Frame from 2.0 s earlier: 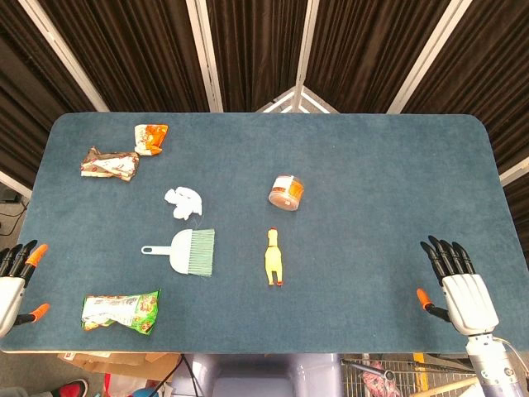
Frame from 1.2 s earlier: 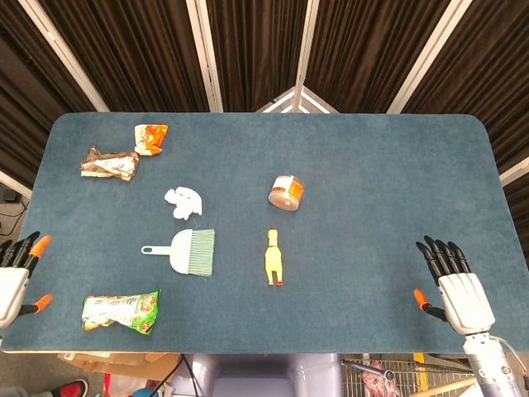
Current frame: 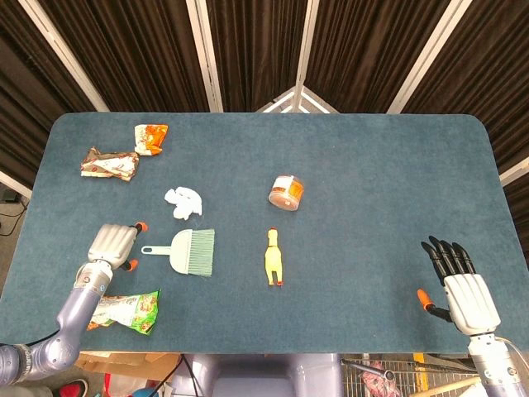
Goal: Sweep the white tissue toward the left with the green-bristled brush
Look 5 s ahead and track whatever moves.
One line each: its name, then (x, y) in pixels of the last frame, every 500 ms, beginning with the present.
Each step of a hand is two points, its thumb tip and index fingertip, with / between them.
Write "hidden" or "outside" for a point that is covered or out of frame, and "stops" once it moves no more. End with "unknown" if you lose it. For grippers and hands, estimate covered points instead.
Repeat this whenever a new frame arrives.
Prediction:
green-bristled brush: (187, 251) (187, 251) (187, 251) (187, 251) (187, 251) (187, 251) (187, 251) (187, 251) (186, 250) (185, 241) (193, 229)
left robot hand: (136, 262)/(146, 227) (141, 264)/(150, 228) (148, 272)/(162, 236) (153, 260)/(163, 235) (154, 259)/(165, 234) (156, 259)/(168, 236) (157, 259)/(169, 237) (158, 260)/(169, 238) (157, 259)/(167, 237) (156, 253)/(164, 233) (162, 241)/(172, 221)

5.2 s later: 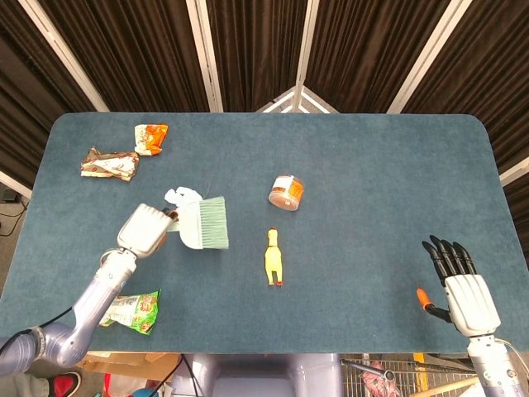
green-bristled brush: (197, 224) (196, 195) (204, 187) (196, 198) (122, 198) (146, 188) (141, 211) (77, 199) (101, 190) (93, 206) (113, 212)
white tissue: (184, 202) (184, 202) (184, 202) (181, 203) (131, 208) (133, 205) (132, 204) (108, 201) stops
left robot hand: (165, 236)/(176, 216) (175, 201)/(183, 182) (185, 188)/(184, 169) (175, 199)/(173, 179) (96, 199)/(95, 179) (119, 194)/(126, 174) (115, 214)/(117, 196) (50, 204)/(53, 185) (74, 198)/(80, 179) (68, 214)/(74, 196) (84, 222)/(92, 203)

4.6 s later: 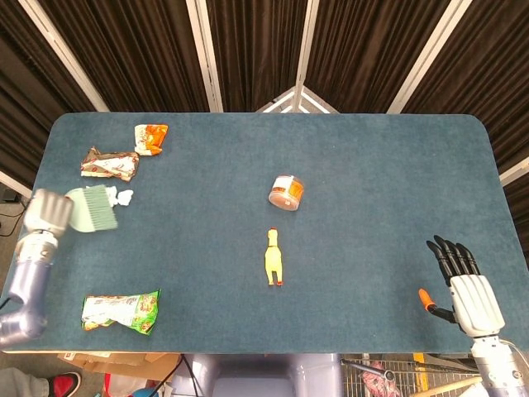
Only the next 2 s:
green-bristled brush: (85, 209) (123, 212) (166, 230) (197, 253) (197, 253)
left robot hand: (60, 217)/(66, 198) (93, 223)/(101, 204) (131, 245)/(143, 218) (146, 275)/(161, 231) (129, 280)/(142, 226)

